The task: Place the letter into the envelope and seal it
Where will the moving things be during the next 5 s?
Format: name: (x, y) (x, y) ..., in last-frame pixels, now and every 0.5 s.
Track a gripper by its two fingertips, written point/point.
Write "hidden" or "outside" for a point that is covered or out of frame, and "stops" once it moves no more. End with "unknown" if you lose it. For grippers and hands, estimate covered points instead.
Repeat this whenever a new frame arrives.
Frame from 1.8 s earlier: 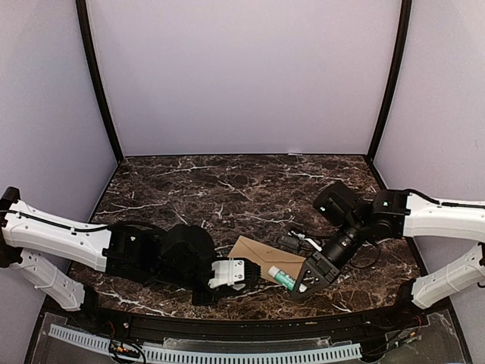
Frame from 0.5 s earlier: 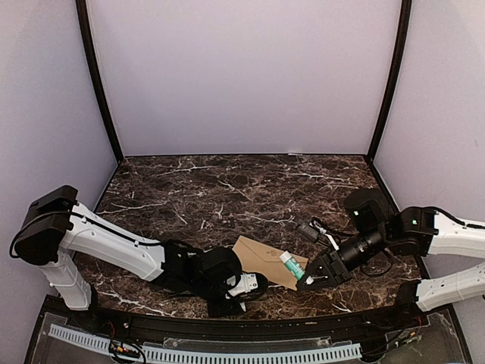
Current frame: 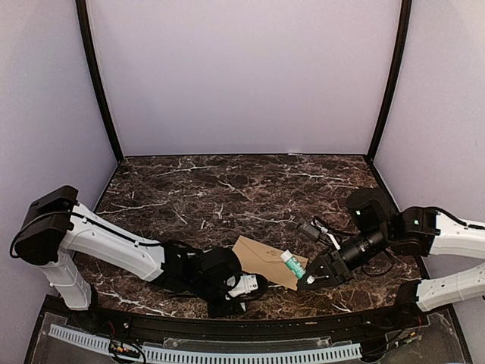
green and white glue stick: (296, 268) (293, 292) (287, 301) (283, 301) (282, 304) (284, 310) (287, 317) (289, 325) (287, 326) (285, 321) (276, 295)
white glue cap: (242, 306) (241, 285) (249, 278) (256, 292) (258, 293) hidden hidden hidden hidden hidden hidden
robot's left gripper: (240, 304)/(242, 313) (239, 290)/(240, 298) (250, 277)/(249, 288) (256, 287)/(254, 298) (259, 288)/(258, 300) (263, 295)/(261, 306) (266, 301)/(263, 312) (270, 311)/(266, 322) (275, 314)/(270, 325) (276, 311)/(270, 325) (272, 270)/(268, 310)
robot's right gripper: (299, 286)/(300, 283) (299, 304)/(300, 302) (294, 318)/(294, 316) (292, 319)/(292, 318) (291, 321)/(291, 320) (294, 326)/(294, 326) (297, 332)/(297, 332) (299, 336)/(299, 337) (298, 338)/(299, 339) (297, 336)/(298, 337) (283, 316)/(283, 315)

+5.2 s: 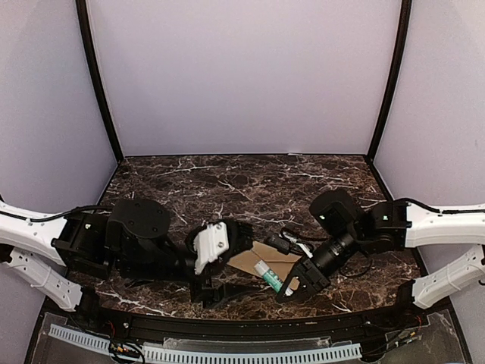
green and white glue stick: (274, 280) (268, 241) (264, 236) (259, 242) (259, 242) (261, 243) (260, 237) (257, 231) (255, 231) (254, 234) (228, 221)
white glue cap: (261, 268) (261, 227) (257, 221) (253, 227) (253, 227) (255, 228) (254, 223) (251, 216) (249, 217) (247, 220) (222, 210)
robot's left gripper: (251, 244)/(259, 286) (236, 218)/(254, 226) (245, 221)/(258, 222) (256, 219)/(262, 220) (257, 222)/(262, 223) (259, 225)/(264, 225) (260, 236)/(268, 238) (254, 234)/(265, 235) (251, 229)/(262, 229) (253, 225)/(257, 225) (234, 209)/(239, 209)
robot's right gripper: (278, 299)/(280, 296) (264, 261)/(267, 256) (258, 257)/(261, 251) (256, 260)/(259, 255) (256, 261)/(259, 255) (259, 259)/(263, 254) (256, 254)/(260, 250) (253, 250)/(256, 245) (251, 251)/(254, 247) (250, 254)/(253, 250) (254, 241)/(273, 223)

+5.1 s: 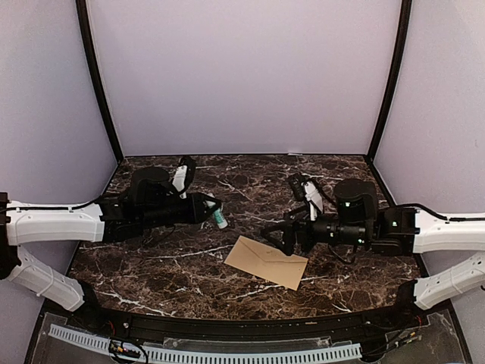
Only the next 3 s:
green and white glue stick: (217, 215) hidden hidden hidden (161, 216) stops
white glue cap: (211, 206) hidden hidden hidden (158, 209) stops
robot's left gripper: (213, 202)/(218, 202) (156, 193)/(162, 192) (154, 202)/(161, 201) (153, 210)/(163, 208) (141, 202)/(165, 197) (101, 187)/(122, 176) (87, 205)/(108, 195)
robot's right gripper: (263, 231)/(284, 217) (300, 217)/(326, 213) (303, 214)/(328, 213) (303, 214)/(328, 213) (303, 212)/(328, 211) (338, 184)/(361, 191) (376, 195)/(399, 204)

